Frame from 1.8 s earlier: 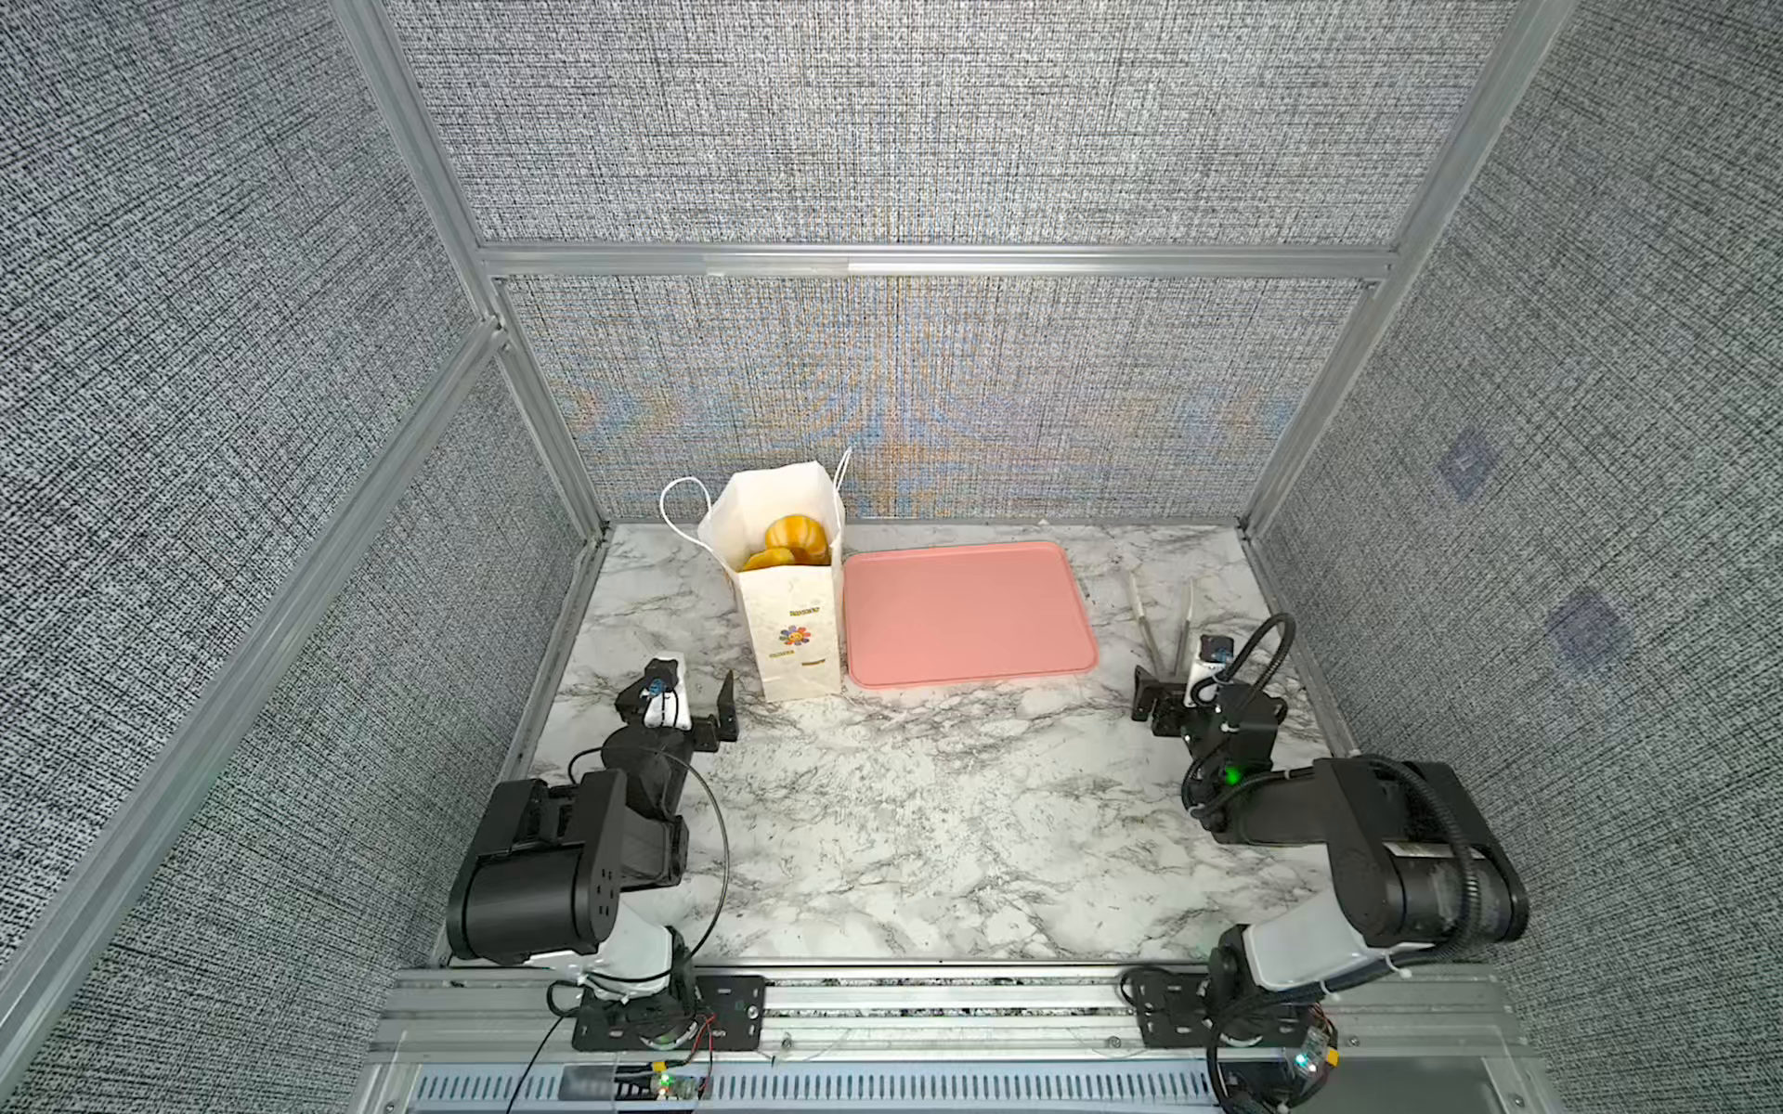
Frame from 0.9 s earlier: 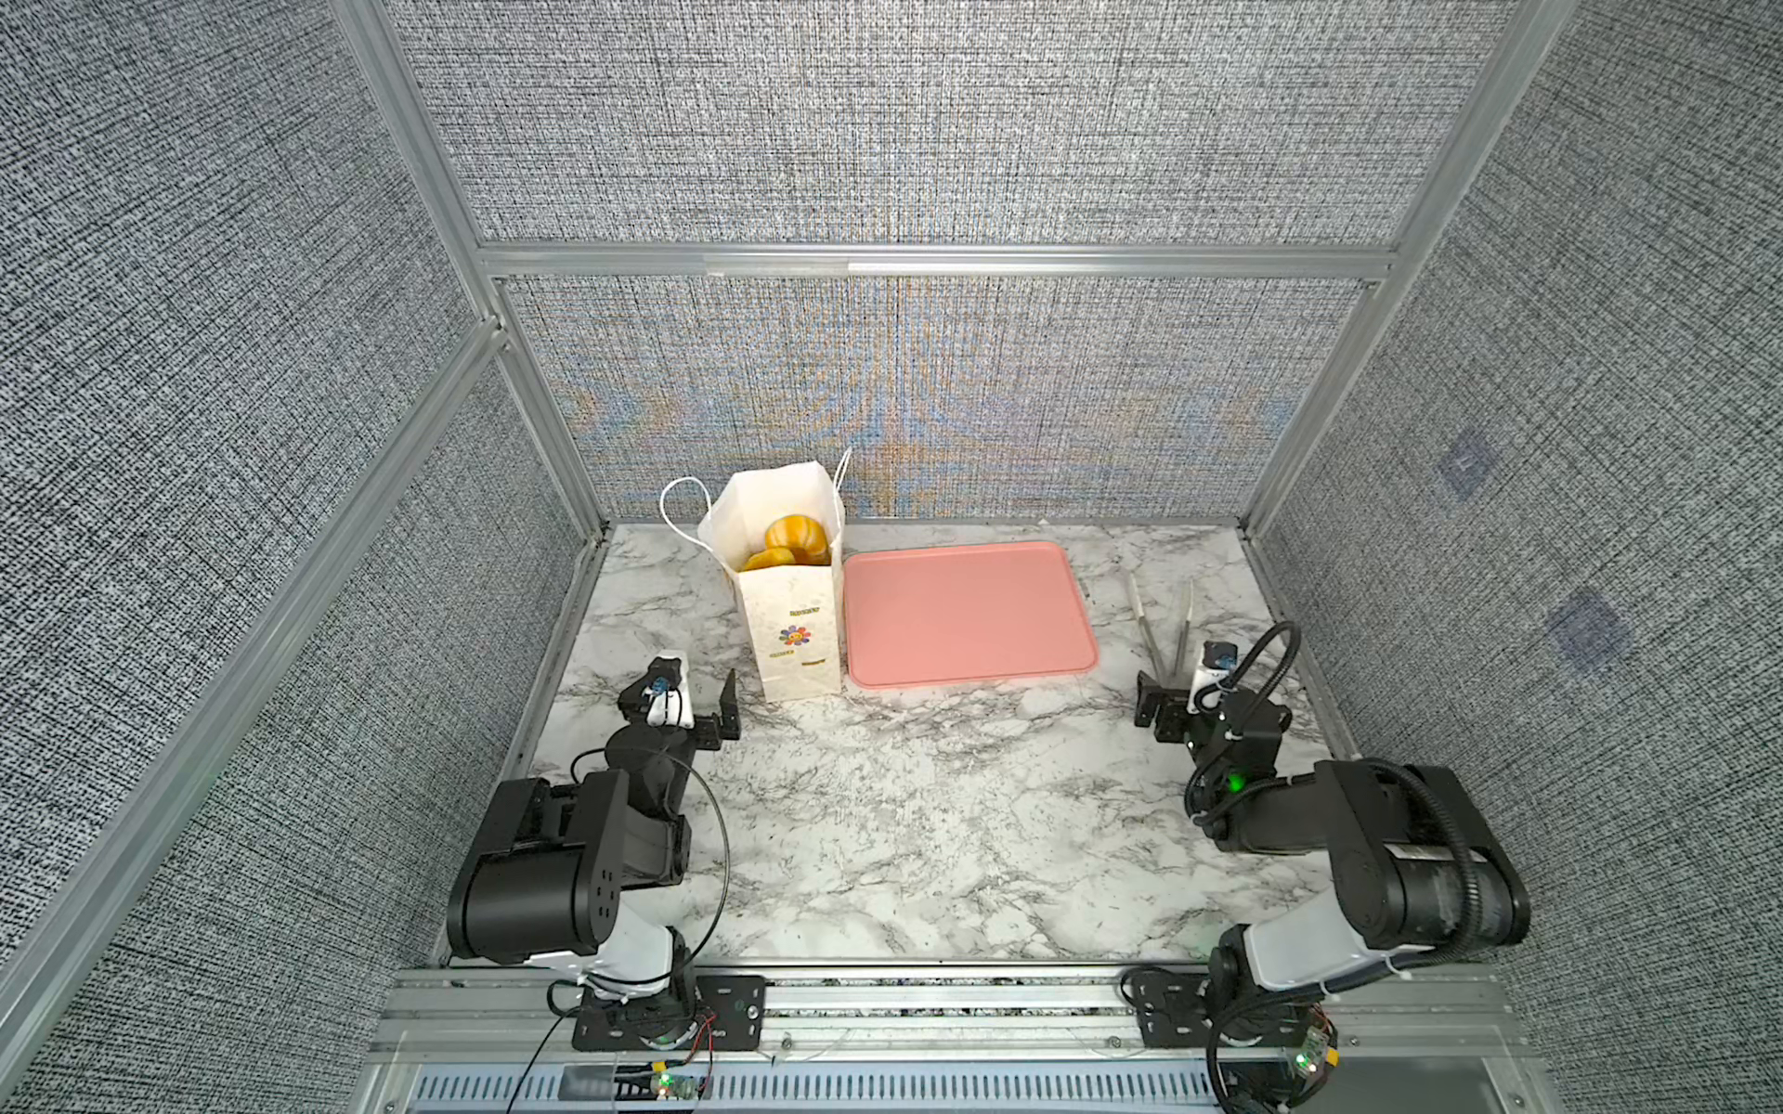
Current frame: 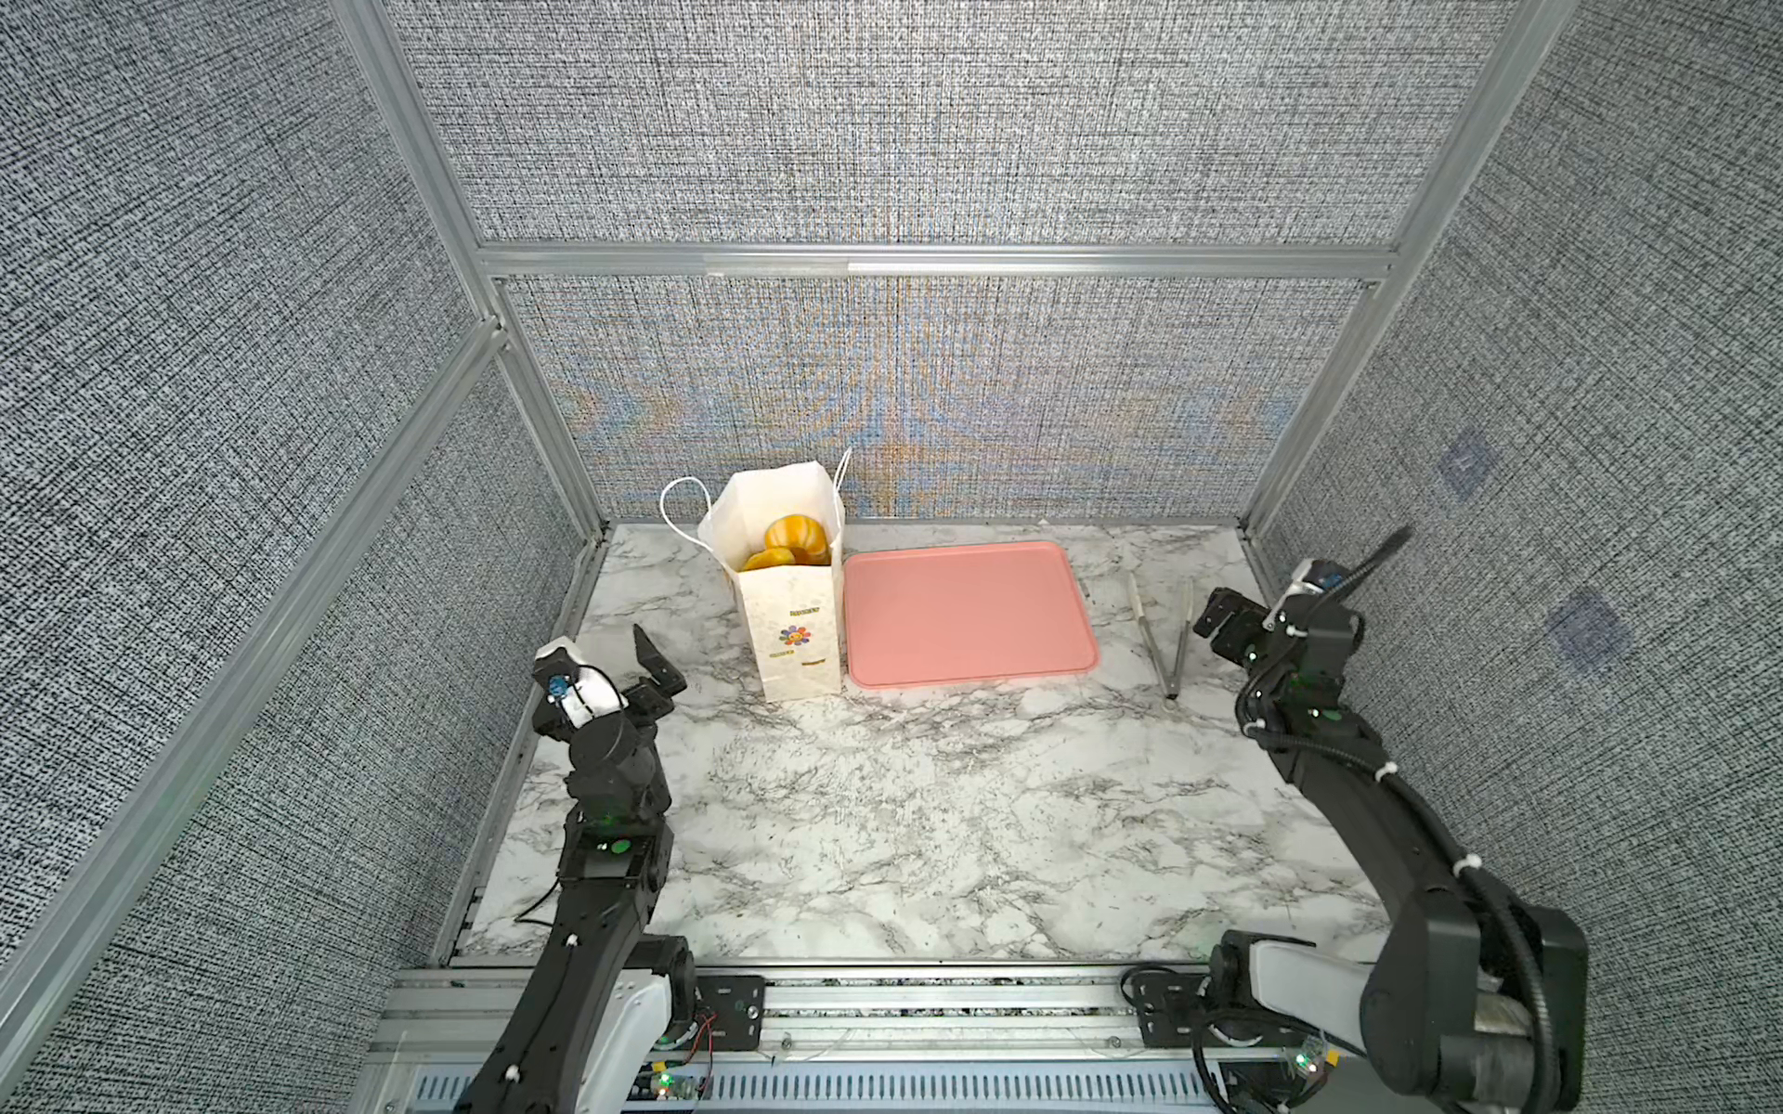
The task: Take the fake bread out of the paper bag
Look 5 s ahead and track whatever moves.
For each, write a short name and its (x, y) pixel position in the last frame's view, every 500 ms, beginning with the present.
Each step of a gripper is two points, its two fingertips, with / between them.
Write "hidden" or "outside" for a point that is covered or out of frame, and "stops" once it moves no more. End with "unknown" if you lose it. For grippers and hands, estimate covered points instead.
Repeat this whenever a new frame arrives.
white paper bag: (783, 579) (783, 579) (783, 579) (783, 579) (783, 579) (783, 579) (783, 579) (783, 579) (783, 579) (782, 579) (745, 589)
white-tipped metal tongs: (1164, 632) (1164, 632) (1164, 632) (1161, 632) (1159, 632) (1164, 614) (1144, 612) (1119, 629) (1117, 647) (1117, 656) (1092, 654)
robot's left gripper: (561, 669)/(637, 629) (603, 644)/(688, 629) (630, 643)/(715, 645) (629, 646)/(714, 646) (627, 638)/(711, 634) (625, 627)/(710, 621) (638, 602)/(720, 596) (655, 579)/(734, 573) (679, 559)/(744, 550) (719, 535)/(721, 534) (664, 506)/(666, 506)
robot's right gripper: (1218, 593)/(1285, 627) (1158, 637)/(1221, 657) (1144, 665)/(1204, 676) (1147, 657)/(1193, 664) (1141, 655)/(1158, 656) (1167, 633)/(1177, 635) (1138, 629)/(1159, 639) (1126, 639)/(1145, 650) (1126, 667)/(1145, 678) (1126, 672)/(1145, 681) (1105, 673)/(1122, 681)

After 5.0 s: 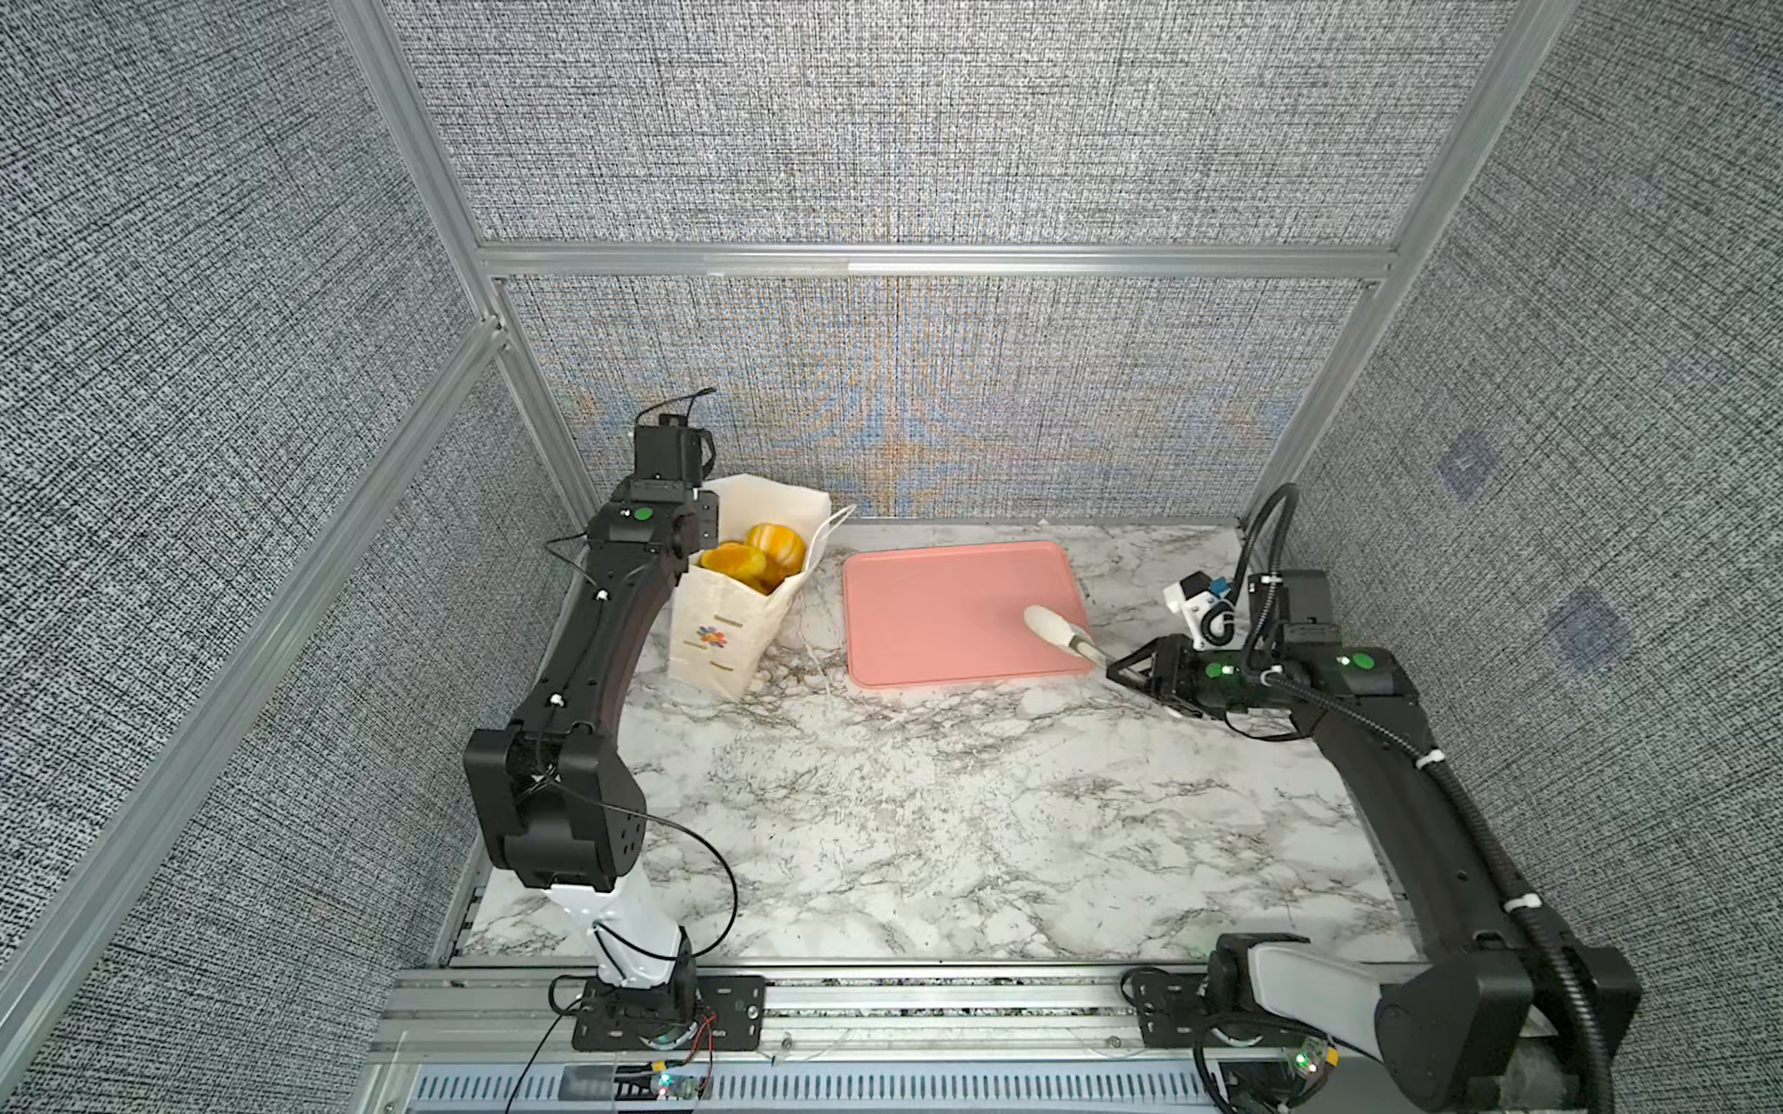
white paper bag: (747, 585) (723, 641) (752, 676) (767, 678) (767, 672) (764, 667) (760, 664) (757, 662) (753, 660) (760, 673) (765, 678)
white-tipped metal tongs: (1098, 654) (1007, 654) (893, 701) (874, 709) (861, 698) (845, 692) (862, 703) (888, 717) (914, 732) (1003, 665) (1032, 629)
long yellow bread roll: (733, 565) (730, 628) (777, 683) (795, 691) (799, 693) (804, 691) (817, 686) (832, 681) (847, 675) (945, 615) (981, 578)
round orange bun: (777, 549) (752, 602) (773, 642) (784, 651) (783, 656) hidden hidden hidden hidden hidden hidden
robot's left gripper: (668, 510)/(671, 510) (680, 562)/(683, 563) (731, 614)/(734, 615) (742, 618)/(744, 619) (757, 627)/(759, 628) (771, 632)/(773, 632) (784, 638)/(786, 639) (788, 629)/(791, 630) (779, 636)/(781, 636) stops
robot's right gripper: (1109, 673)/(1125, 681) (1033, 670)/(1049, 675) (896, 724)/(913, 724) (888, 730)/(908, 731) (874, 727)/(897, 737) (853, 720)/(875, 734) (845, 728)/(857, 735) (864, 753)/(875, 758) (914, 775)/(924, 775) (1051, 656)/(1060, 662) (1025, 620)/(1031, 627)

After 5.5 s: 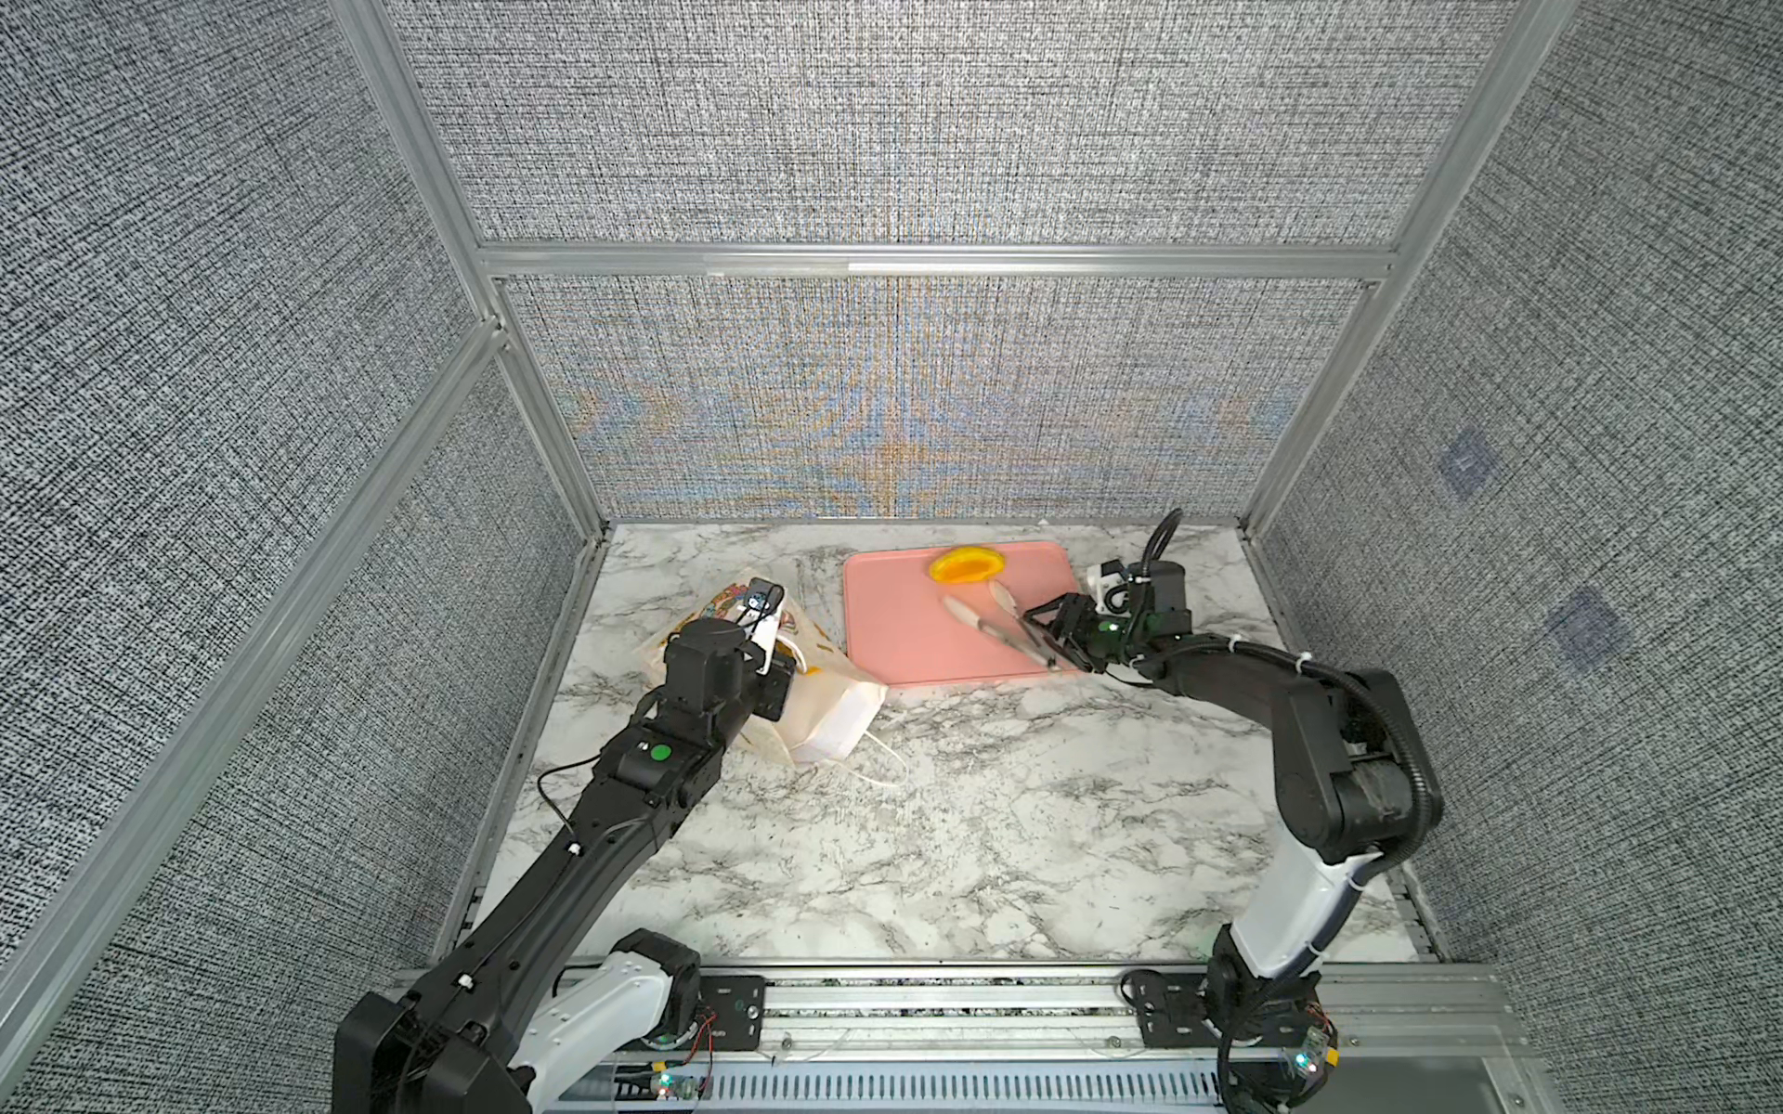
white-tipped metal tongs: (1011, 629) (1000, 643) (1000, 643) (1003, 644) (1006, 645) (1008, 648) (1007, 654) (1006, 661) (1010, 641) (1015, 614) (1020, 588)
robot's right gripper: (1025, 616)/(1043, 637) (1022, 635)/(1050, 653) (1001, 695)/(1050, 681) (1004, 684)/(1044, 665) (1007, 683)/(1028, 672) (1015, 673)/(1025, 667) (1012, 703)/(1021, 708) (1008, 685)/(1020, 695) (1025, 665)/(1039, 671) (1016, 575)/(1025, 579) (1007, 595)/(1016, 600)

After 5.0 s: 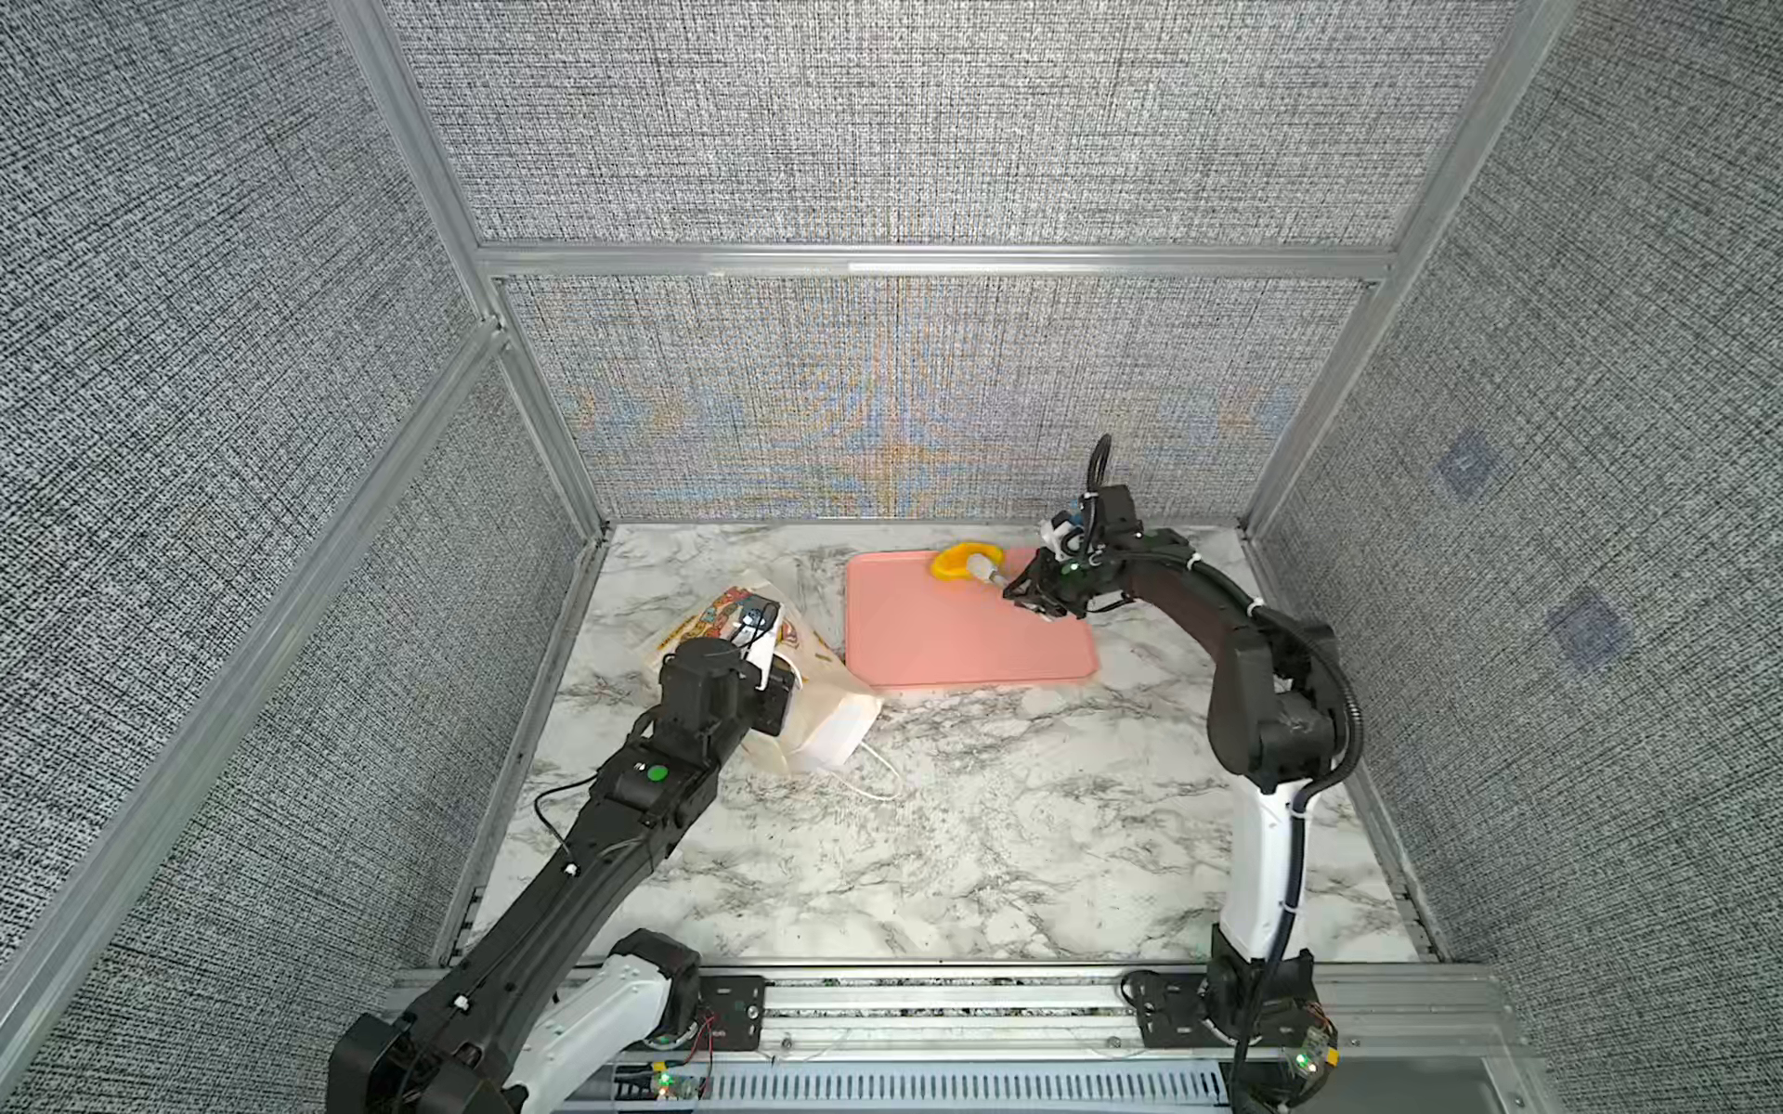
white-tipped metal tongs: (1020, 588) (1025, 607) (1030, 626) (953, 728) (904, 758) (887, 727) (870, 695) (864, 682) (852, 680) (830, 680) (821, 677)
long yellow bread roll: (967, 560) (976, 594) (984, 628) stops
robot's left gripper: (772, 653)/(774, 654) (769, 656)/(772, 657) (769, 658)/(772, 658) (778, 660)/(780, 660) (783, 647)/(785, 648) (787, 631)/(789, 632) (791, 625)/(793, 626) (792, 619)/(795, 620) (793, 626)/(795, 627) stops
robot's right gripper: (1007, 595)/(1016, 600) (1034, 683)/(1044, 689) (1045, 652)/(1056, 656) (950, 771)/(960, 770) (893, 757)/(904, 754) (867, 725)/(885, 718) (875, 715)/(900, 705) (879, 719)/(905, 705) (874, 709)/(905, 695) (866, 724)/(897, 711) (855, 715)/(884, 703)

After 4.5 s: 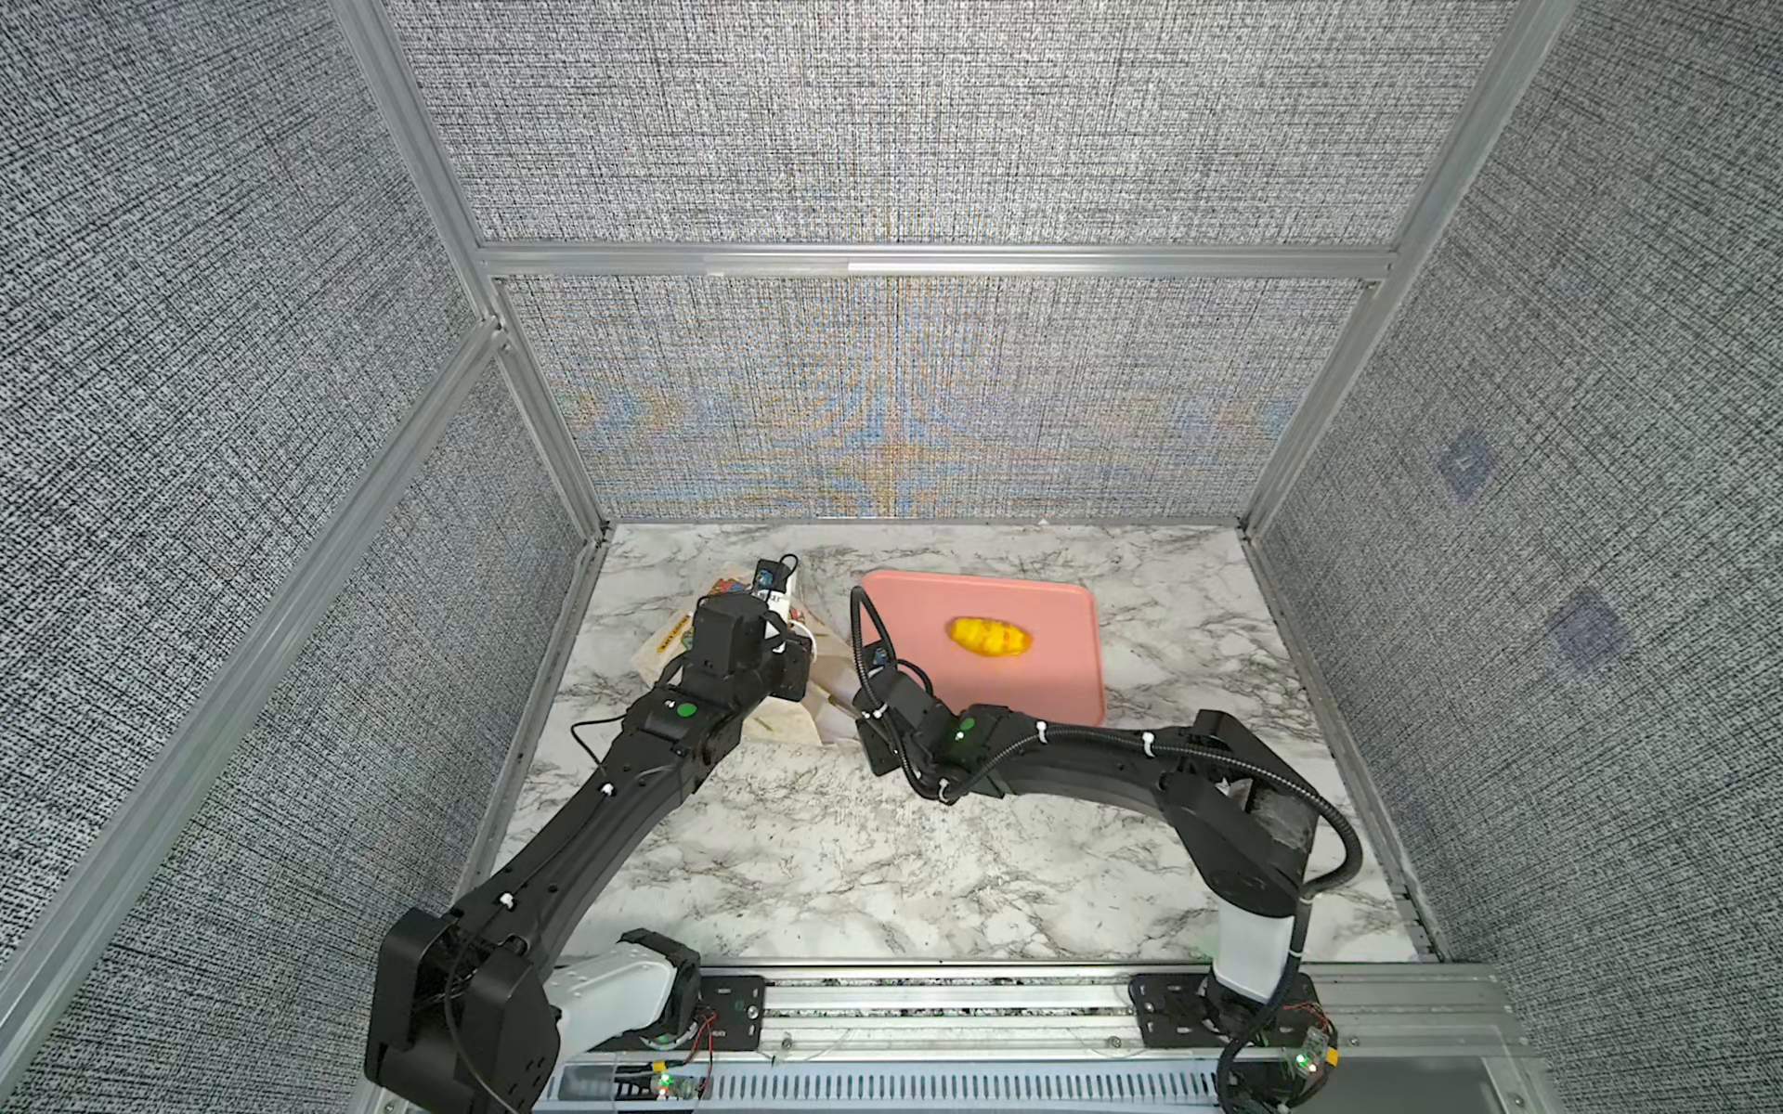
pink tray: (978, 646) (978, 646) (978, 646) (978, 646) (978, 646) (978, 646) (978, 646) (967, 637) (960, 625) stops
white-tipped metal tongs: (830, 680) (821, 677) (813, 671) (833, 682) (866, 741) (947, 744) (1027, 748) (1050, 737) (1048, 718) (1054, 703) (1060, 693)
round orange bun: hidden hidden hidden (805, 663) (819, 696) (899, 696) (979, 696) (999, 686) (997, 667) (1004, 651) (1011, 648)
robot's right gripper: (866, 724)/(897, 711) (855, 715)/(884, 703) (842, 708)/(868, 699) (854, 719)/(868, 714) (878, 772)/(891, 770) (931, 789)/(943, 788) (1056, 750)/(1067, 755) (1048, 756)/(1056, 763) (1053, 738)/(1059, 748) (1050, 713)/(1054, 724) (1043, 711)/(1048, 722)

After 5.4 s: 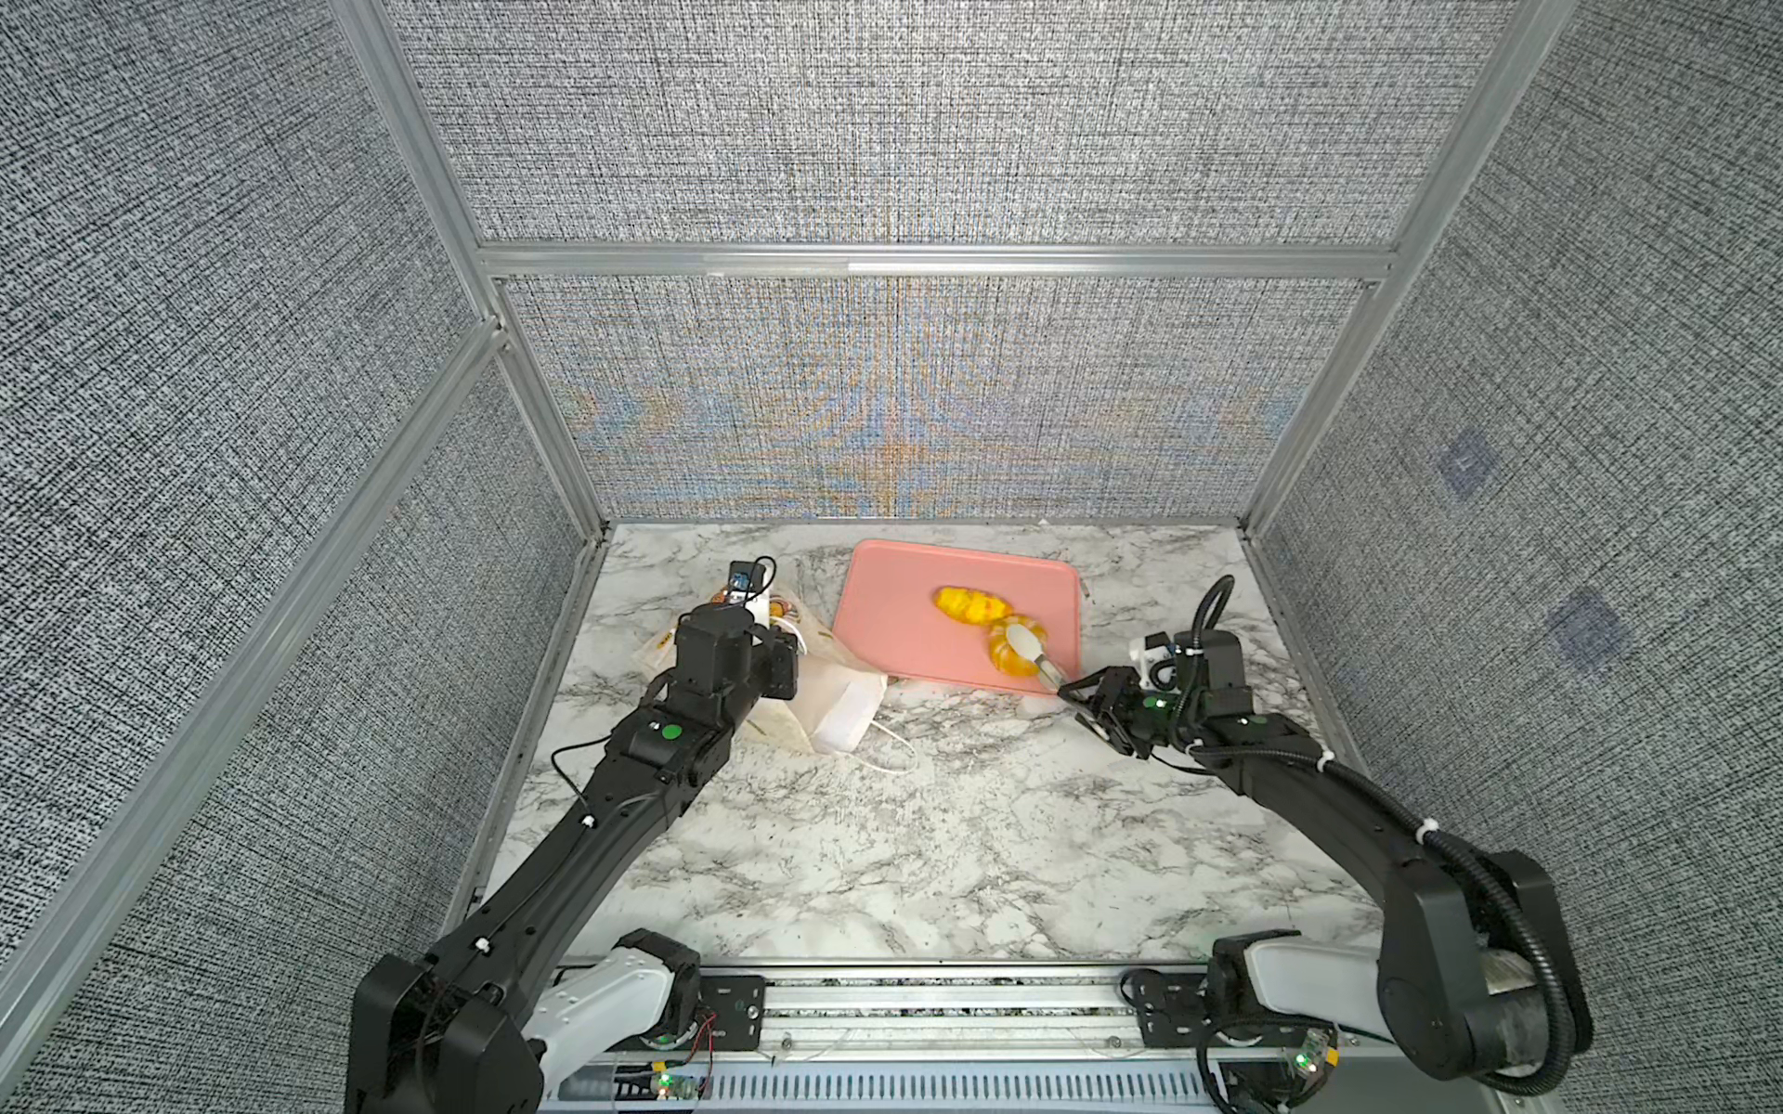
white-tipped metal tongs: (1064, 685) (1034, 735) (1034, 735) (1034, 735) (1035, 736) (1039, 741) (1038, 740) (1031, 733) (1041, 741) stops
round orange bun: (1017, 646) (1003, 649) (1003, 649) (1003, 649) (1003, 649) (1003, 649) (1001, 649) (980, 646) stops
robot's right gripper: (1060, 692)/(1076, 714) (1067, 709)/(1088, 729) (1014, 776)/(1060, 775) (1022, 785)/(1087, 770) (1009, 763)/(1057, 748) (1041, 769)/(1075, 760) (1036, 786)/(1087, 774) (1023, 761)/(1049, 753) (1057, 786)/(1075, 783) (1036, 771)/(1064, 773) (1022, 766)/(1048, 773)

